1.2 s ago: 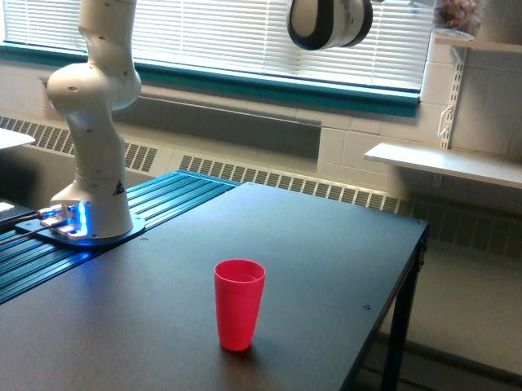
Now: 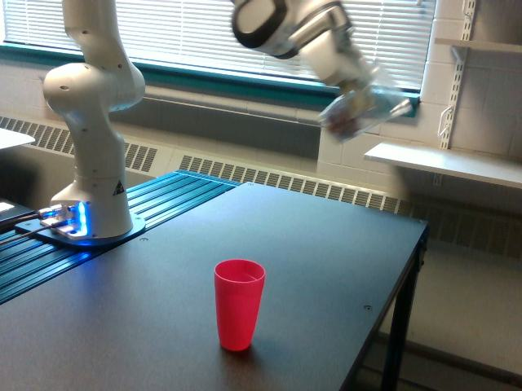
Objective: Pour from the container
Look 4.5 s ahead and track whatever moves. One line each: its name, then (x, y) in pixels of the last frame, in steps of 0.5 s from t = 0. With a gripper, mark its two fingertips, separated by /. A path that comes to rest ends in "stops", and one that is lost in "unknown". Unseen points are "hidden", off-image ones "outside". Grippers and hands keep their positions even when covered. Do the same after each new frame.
clear plastic cup: (363, 104) (270, 156) (239, 185) (228, 204) (228, 209) (229, 210) (234, 214) (239, 218) (242, 219) (248, 217)
wrapped striped candy: (349, 128) (258, 170) (232, 198) (226, 224) (229, 248) hidden hidden hidden hidden hidden
wrapped striped candy: (344, 127) (251, 169) (225, 193) (219, 213) (224, 228) (229, 225) (229, 241) (230, 257) (175, 321) (175, 321)
wrapped striped candy: (344, 121) (253, 160) (227, 185) (222, 204) (228, 214) (230, 214) (237, 227) (243, 239) hidden (260, 327)
wrapped striped candy: (337, 121) (243, 163) (217, 186) (211, 204) (215, 216) (223, 214) (228, 225) (233, 236) (209, 288) (191, 295)
wrapped striped candy: (338, 130) (244, 167) (219, 185) (214, 198) (221, 204) (223, 206) (230, 212) (237, 219) hidden (213, 303)
wrapped striped candy: (333, 123) (238, 161) (215, 178) (211, 190) (215, 199) (217, 202) (226, 206) (234, 210) (241, 237) hidden
gripper: (368, 105)/(369, 105) (266, 158)/(269, 158) (219, 186)/(223, 186) (222, 202)/(226, 202) (221, 203)/(226, 204) (225, 202)/(230, 203) (232, 204)/(237, 205) (236, 209)/(240, 210) (238, 210)/(243, 211) (244, 207)/(249, 208)

